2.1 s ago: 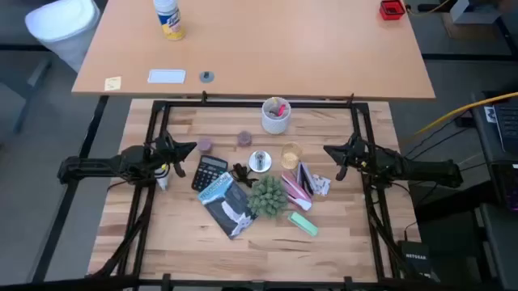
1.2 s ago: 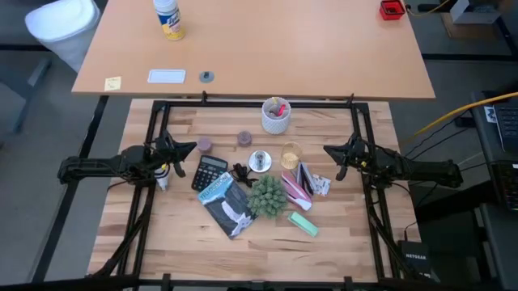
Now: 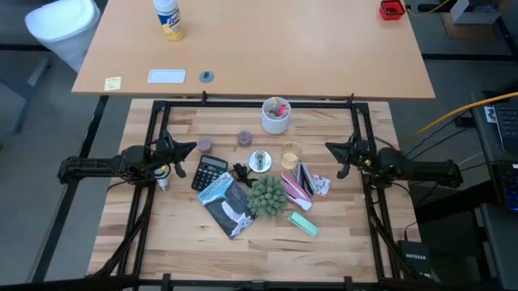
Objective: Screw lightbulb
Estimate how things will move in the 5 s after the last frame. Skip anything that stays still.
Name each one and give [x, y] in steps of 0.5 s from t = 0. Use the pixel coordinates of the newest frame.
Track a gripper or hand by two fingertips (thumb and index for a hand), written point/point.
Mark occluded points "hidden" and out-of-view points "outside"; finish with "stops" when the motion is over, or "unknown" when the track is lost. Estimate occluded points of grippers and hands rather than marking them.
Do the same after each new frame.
small green potted plant: [268, 197] [268, 197] [268, 197] [268, 197] [268, 197] [268, 197] [266, 198] [263, 200] [261, 191] [257, 164] [253, 128]
robot's right gripper: [326, 144]/[326, 143] [328, 148]/[328, 147] [316, 152]/[317, 147] [291, 155]/[292, 145] [272, 147]/[273, 137] [278, 175]/[275, 166] [274, 190]/[270, 181] [269, 191]/[267, 187] [266, 181]/[266, 181] [259, 149]/[259, 149] [257, 103]/[257, 103]

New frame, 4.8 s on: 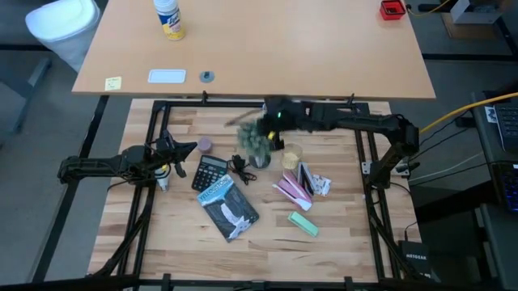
small green potted plant: [256, 144] [249, 103] [242, 114] [242, 111] [242, 108] stops
human hand: outside [274, 279]/[278, 272] [266, 271]/[269, 264] [264, 278]/[267, 273] [262, 286]/[265, 282] outside outside outside outside outside outside
robot's left gripper: [197, 144]/[197, 144] [197, 144]/[197, 144] [197, 144]/[197, 144] [196, 143]/[196, 143] [181, 130]/[181, 130] [186, 153]/[186, 153] [169, 181]/[169, 181] [161, 188]/[162, 188] [156, 187]/[156, 187] [161, 185]/[162, 185] [173, 178]/[173, 178]
robot's right gripper: [258, 121]/[258, 121] [251, 89]/[251, 89] [246, 104]/[246, 104] [245, 108]/[246, 103] [242, 110]/[243, 100] [245, 119]/[245, 109] [253, 131]/[252, 122] [254, 132]/[253, 123] [260, 140]/[259, 131] stops

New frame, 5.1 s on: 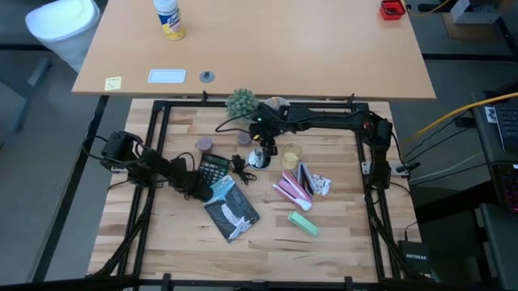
robot's left gripper: [178, 173]/[178, 173] [184, 159]/[184, 159] [184, 157]/[185, 157] [178, 173]/[186, 172] [175, 185]/[185, 183] [170, 186]/[181, 183] [174, 168]/[183, 164] [176, 173]/[184, 167] [182, 169]/[190, 163] [179, 161]/[187, 157] [184, 158]/[189, 156]
robot's right gripper: [258, 141]/[257, 132] [257, 136]/[256, 127] [263, 121]/[263, 111] [272, 116]/[272, 105] [274, 118]/[274, 107] [276, 119]/[276, 109] [276, 119]/[276, 109] [276, 119]/[276, 109] [278, 113]/[279, 102] [278, 113]/[279, 102] [289, 99]/[291, 88]

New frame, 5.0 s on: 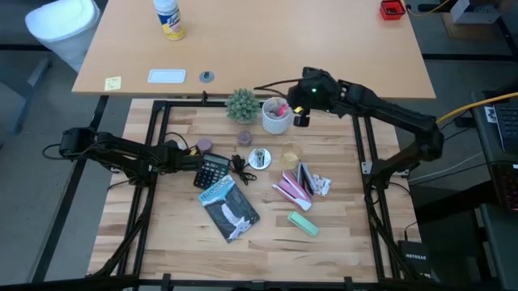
white lightbulb: [182, 151] [193, 146] [217, 134] [240, 141] [259, 147] [259, 148] [259, 149] stops
robot's left gripper: [184, 158]/[189, 156] [198, 152]/[203, 150] [222, 138]/[226, 139] [242, 142]/[246, 145] [263, 145]/[266, 150] [262, 147]/[266, 151] [261, 148]/[265, 153] stops
robot's right gripper: [289, 99]/[291, 88] [307, 86]/[311, 75] [296, 118]/[294, 108] [282, 137]/[280, 128] [273, 141]/[272, 132] [267, 147]/[266, 138] [267, 153]/[266, 144] [263, 148]/[262, 138] [257, 153]/[257, 143] stops

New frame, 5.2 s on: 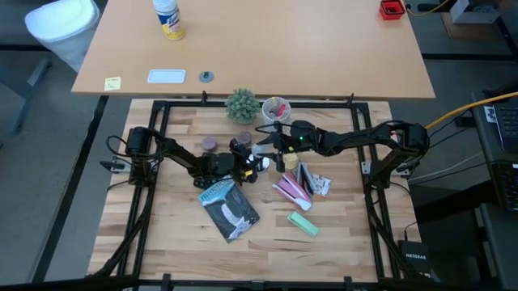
robot's left gripper: [260, 150]/[264, 156] [260, 149]/[264, 156] [259, 149]/[263, 156] [258, 150]/[263, 156] [257, 149]/[262, 155] [258, 149]/[262, 156] [259, 146]/[266, 156] [250, 152]/[256, 163] [250, 154]/[255, 164] [253, 157]/[254, 159] [249, 152]/[249, 152]

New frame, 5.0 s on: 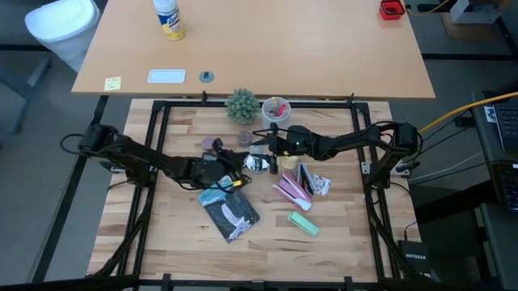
robot's left gripper: [249, 152]/[249, 152] [251, 146]/[251, 146] [254, 148]/[254, 148] [255, 148]/[255, 148] [256, 148]/[256, 148] [256, 148]/[256, 148] [256, 149]/[256, 149] [256, 149]/[256, 149] [256, 148]/[256, 148] [258, 149]/[258, 149] [257, 162]/[257, 162]
robot's right gripper: [253, 158]/[253, 149] [253, 158]/[253, 149] [253, 158]/[253, 148] [253, 158]/[253, 148] [257, 156]/[257, 146] [261, 153]/[261, 146] [267, 147]/[267, 145] [261, 146]/[261, 145] stops

